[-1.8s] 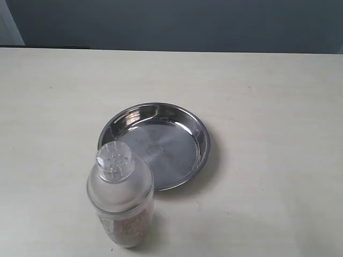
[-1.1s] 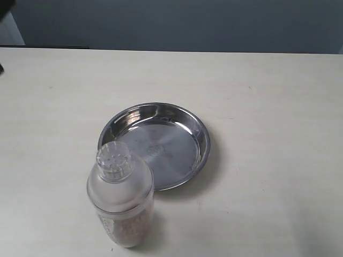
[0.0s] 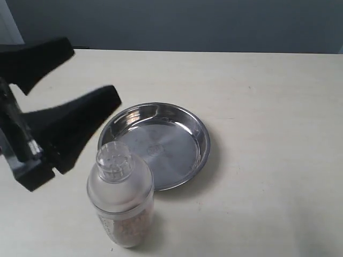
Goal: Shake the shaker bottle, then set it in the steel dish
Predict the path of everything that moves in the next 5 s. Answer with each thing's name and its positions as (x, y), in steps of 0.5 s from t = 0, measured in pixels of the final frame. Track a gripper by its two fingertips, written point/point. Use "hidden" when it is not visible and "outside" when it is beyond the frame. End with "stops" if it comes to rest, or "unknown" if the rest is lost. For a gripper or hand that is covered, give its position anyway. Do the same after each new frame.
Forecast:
clear plastic shaker bottle: (121, 197) (121, 196) (122, 195) (122, 195) (122, 192) (123, 190) (122, 188) (120, 180) (121, 184) (122, 185) (108, 158)
robot's left gripper: (73, 41)/(114, 91) (144, 102)/(166, 158) (132, 129)/(157, 180) (129, 145)/(155, 187) (131, 162)/(156, 200) (131, 170)/(156, 208) (130, 169)/(155, 206) (129, 169)/(154, 202) (132, 173)/(154, 207) (132, 174)/(154, 208) (116, 153)/(143, 182)

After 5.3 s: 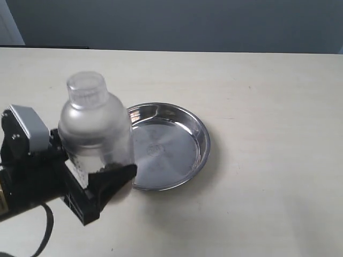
clear plastic shaker bottle: (99, 138) (128, 93) (137, 87) (146, 69) (157, 71) (162, 93) (160, 76) (156, 51) (158, 81) (141, 84) (126, 77)
robot's left gripper: (106, 133)/(136, 164) (129, 92)/(162, 115) (141, 87)/(172, 107) (150, 102)/(179, 123) (158, 29)/(196, 56) (156, 77)/(190, 96) (151, 62)/(186, 79) (150, 69)/(185, 88) (152, 93)/(185, 114) (119, 70)/(157, 82) (132, 91)/(171, 102)

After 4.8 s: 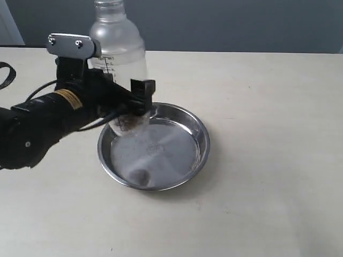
clear plastic shaker bottle: (121, 68) (132, 90) (133, 80) (154, 49) (174, 17) (174, 45) (165, 65) (158, 88) (158, 97) (159, 67) (163, 19)
robot's left gripper: (120, 76)/(160, 84) (132, 93)/(170, 105) (135, 87)/(172, 101) (162, 90)/(198, 106) (187, 27)/(230, 54) outside/(230, 21) outside/(212, 17) outside/(196, 2) outside outside/(205, 4) (161, 0)/(209, 25)

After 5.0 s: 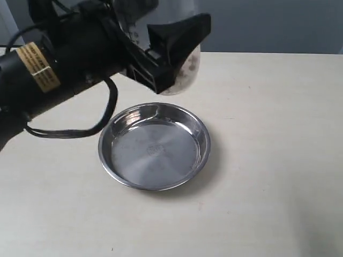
clear plastic shaker bottle: (163, 19) (159, 16) (154, 16) (146, 31) (148, 21) (153, 31) (151, 80) (151, 118) (156, 119) (158, 116) (158, 102)
robot's left gripper: (161, 0)/(209, 25) outside/(204, 22) outside/(197, 4) (143, 8)/(191, 34) (148, 76)/(186, 102) (159, 60)/(198, 85) outside/(196, 8) (148, 86)/(185, 108) (157, 101)/(191, 123) (151, 107)/(184, 127) (151, 98)/(185, 111)

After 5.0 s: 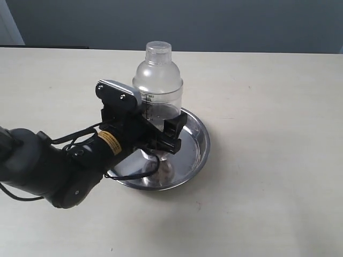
clear plastic shaker bottle: (158, 102) (160, 112) (160, 112) (164, 115) (164, 117) (163, 121) stops
robot's left gripper: (151, 98)/(185, 111) (152, 107)/(185, 120) (152, 107)/(185, 120) (154, 109)/(188, 121) (159, 108)/(197, 128) (155, 110)/(192, 131) (153, 103)/(192, 123) (150, 85)/(192, 105) (142, 54)/(189, 79) (134, 35)/(135, 36) (55, 53)/(55, 54)

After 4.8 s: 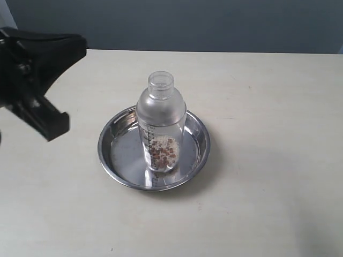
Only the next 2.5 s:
robot's left gripper: (83, 34)/(84, 34) (19, 78)/(20, 78) outside outside outside outside

